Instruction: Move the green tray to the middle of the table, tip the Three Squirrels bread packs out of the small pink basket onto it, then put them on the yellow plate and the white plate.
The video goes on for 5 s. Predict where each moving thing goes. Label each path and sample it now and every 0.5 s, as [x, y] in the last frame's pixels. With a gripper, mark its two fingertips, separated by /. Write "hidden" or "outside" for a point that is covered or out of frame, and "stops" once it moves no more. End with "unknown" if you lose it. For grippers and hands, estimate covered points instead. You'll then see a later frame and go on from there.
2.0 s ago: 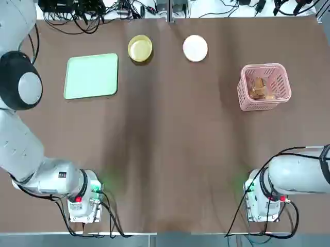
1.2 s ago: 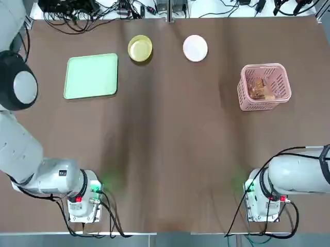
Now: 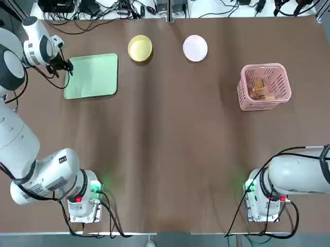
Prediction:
green tray: [91, 76] [91, 76] [91, 76] [91, 76] [92, 74] [94, 81] [97, 95] [118, 99] [151, 96] [165, 97] [165, 99]
left gripper: [57, 77]/[72, 75] [58, 83]/[72, 80] [61, 85]/[71, 83] [64, 86]/[70, 84] [66, 85]/[69, 84] [68, 95]/[71, 94] [69, 102]/[71, 101] [90, 100]/[92, 99] [121, 98]/[124, 97] [136, 99]/[140, 98] [132, 98]/[141, 97]
right gripper: [275, 14]/[295, 14] [275, 14]/[295, 14] [275, 14]/[295, 14] [275, 15]/[295, 15] [275, 15]/[295, 16] [275, 15]/[295, 16] [275, 15]/[295, 16] [276, 16]/[296, 16] [277, 17]/[297, 17] [275, 21]/[295, 20] [265, 37]/[283, 36]

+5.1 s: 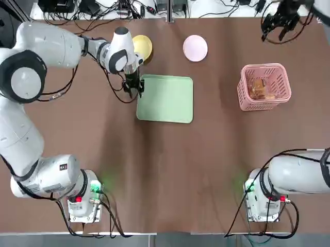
pink basket: [264, 87] [264, 87] [264, 87] [264, 87] [264, 87] [265, 84] [262, 71] [254, 59] [217, 54] [182, 57] [164, 65]
wrapped bread pack: [258, 84] [258, 84] [258, 84] [258, 84] [258, 84] [259, 82] [259, 67] [254, 54] [222, 51] [189, 59] [172, 70]
wrapped bread pack: [257, 92] [257, 92] [257, 92] [257, 92] [257, 92] [258, 89] [259, 75] [255, 62] [224, 59] [192, 67] [175, 78]
wrapped bread pack: [268, 96] [268, 96] [268, 96] [268, 96] [268, 96] [269, 93] [268, 79] [261, 66] [229, 61] [198, 69] [180, 81]
left gripper: [131, 98]/[141, 97] [102, 58]/[117, 56] [76, 38]/[93, 35] [65, 29]/[81, 26] [54, 25]/[66, 21] [47, 23]/[58, 20] [45, 21]/[56, 18] [41, 16]/[51, 14] [39, 13]/[50, 12] [52, 18]/[67, 17] [63, 20]/[80, 18]
right gripper: [263, 40]/[280, 40] [250, 62]/[265, 60] [245, 73]/[260, 70] [241, 83]/[253, 82] [241, 88]/[248, 87] [243, 85]/[245, 85] [244, 68]/[246, 67] [240, 50]/[242, 50] [208, 38]/[210, 37] [175, 40]/[177, 39] [158, 50]/[160, 48]

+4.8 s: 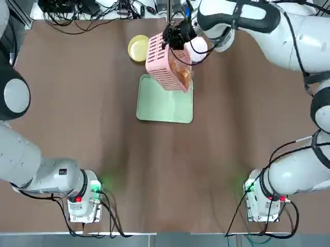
pink basket: [169, 62] [158, 69] [152, 74] [145, 76] [144, 76] [148, 80] [144, 77] [143, 77] [145, 77] [148, 81] [148, 81]
wrapped bread pack: [177, 66] [166, 76] [161, 80] [156, 85] [156, 87] [160, 90] [160, 92] [163, 93] stops
wrapped bread pack: [180, 74] [169, 82] [163, 87] [157, 92] [156, 93] [159, 96] hidden hidden hidden hidden hidden
wrapped bread pack: [186, 77] [174, 85] [167, 90] [160, 94] [159, 95] [162, 99] [158, 98] hidden hidden hidden hidden
right gripper: [163, 46]/[164, 45] [152, 54]/[154, 53] [148, 59]/[149, 57] [144, 60]/[144, 58] [145, 62]/[146, 60] [150, 67]/[150, 65] [148, 64]/[149, 62] [149, 65]/[149, 63] [152, 68]/[152, 65] [155, 72]/[156, 70] [156, 72]/[156, 69]

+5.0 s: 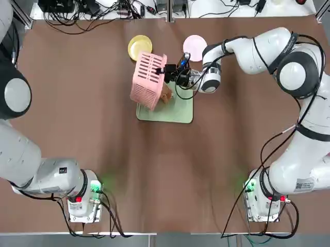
pink basket: [148, 81] [150, 78] [152, 76] [155, 78] [158, 80] [160, 81] [158, 79] [154, 76] [150, 72] [148, 67] [146, 62]
wrapped bread pack: hidden hidden hidden hidden hidden hidden hidden [160, 100] [158, 99] [156, 102] [154, 106]
right gripper: [156, 72]/[156, 69] [159, 70]/[159, 68] [162, 69]/[163, 67] [166, 72]/[166, 70] [170, 75]/[171, 73] [172, 76]/[173, 74] [170, 73]/[170, 71] [167, 70]/[167, 68] [163, 68]/[164, 66] [161, 63]/[161, 61] [159, 58]/[160, 56]

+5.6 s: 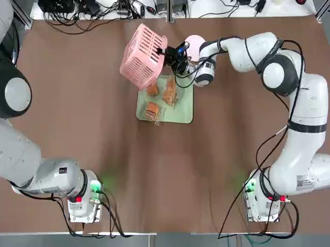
pink basket: [143, 57] [144, 45] [146, 35] [160, 34] [195, 42] [238, 52] [255, 63] [259, 76] [256, 82] [256, 83] [257, 84]
left gripper: [65, 20]/[82, 18] [75, 23]/[92, 22] [85, 27]/[102, 26] [87, 27]/[104, 25] [96, 33]/[113, 32] [111, 42]/[128, 42] [135, 63]/[151, 63] [141, 71]/[156, 70] [144, 79]/[158, 77] [144, 83]/[158, 81] [140, 81]/[154, 79]
right gripper: [157, 51]/[157, 49] [156, 33]/[156, 31] [156, 15]/[156, 13] [166, 11]/[166, 9] [194, 23]/[195, 22] [230, 40]/[233, 39] [242, 55]/[244, 54] [242, 70]/[244, 69] [237, 79]/[239, 78] [235, 80]/[240, 80] [234, 80]/[242, 81]

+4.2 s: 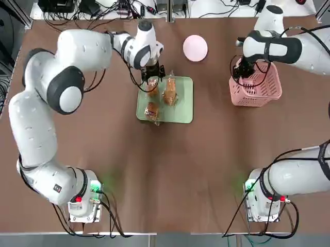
wrapped bread pack: [152, 111] [152, 111] [152, 111] [152, 111] [152, 111] [151, 111] [148, 108] [146, 107] stops
left gripper: [147, 84]/[161, 82] [143, 82]/[157, 80] [140, 77]/[154, 76] [144, 78]/[158, 77] [149, 94]/[164, 96] [148, 106]/[161, 110] [144, 107]/[157, 111] [144, 93]/[158, 97] [146, 75]/[161, 78] [158, 79]/[172, 78] [164, 88]/[178, 86]
right gripper: [236, 80]/[239, 80] [235, 80]/[241, 80] [238, 66]/[249, 68] [254, 29]/[271, 32] [269, 13]/[289, 14] [271, 14]/[292, 15] stops

